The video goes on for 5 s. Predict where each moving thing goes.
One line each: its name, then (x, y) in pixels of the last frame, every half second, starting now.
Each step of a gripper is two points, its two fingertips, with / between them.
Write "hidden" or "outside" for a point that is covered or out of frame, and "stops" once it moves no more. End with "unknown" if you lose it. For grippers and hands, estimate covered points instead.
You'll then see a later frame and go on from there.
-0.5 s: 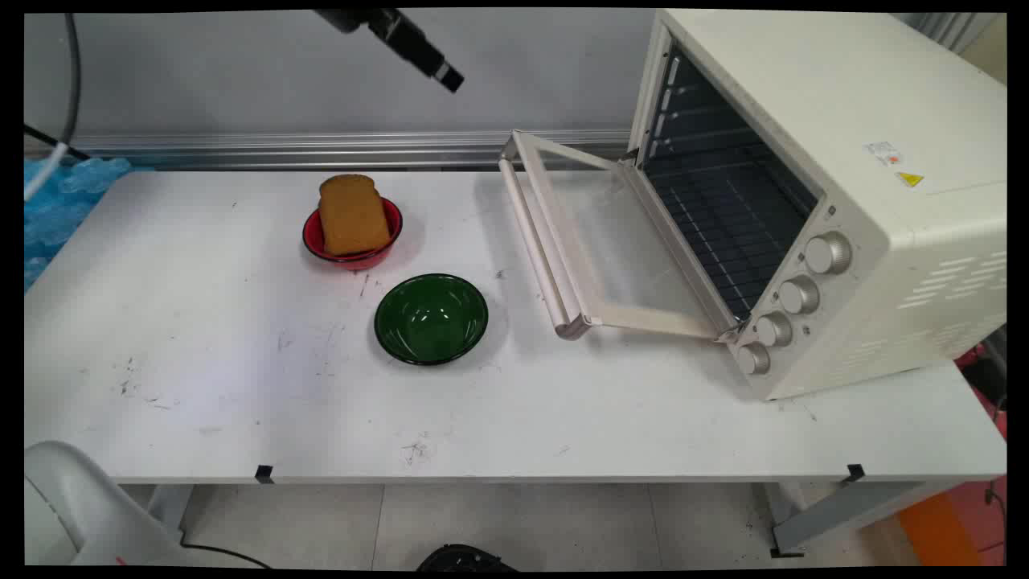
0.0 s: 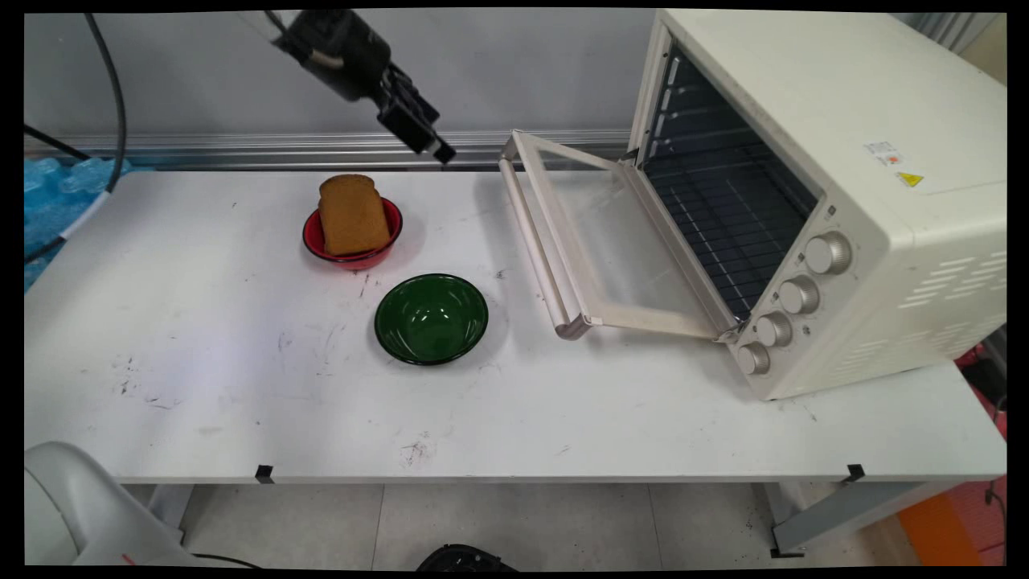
cream toaster oven door: (608, 238) (608, 238) (608, 238) (608, 238) (608, 238) (608, 238) (609, 237) (614, 230) (627, 220) (666, 201) (710, 180)
black robot gripper: (447, 159)/(436, 117) (464, 195)/(454, 152) (480, 230)/(473, 186) (502, 257)/(494, 211) (522, 268)/(513, 226) (537, 268)/(528, 228) (547, 264)/(538, 224) (557, 252)/(548, 213) (573, 228)/(562, 191) (603, 197)/(589, 167) (634, 165)/(618, 143)

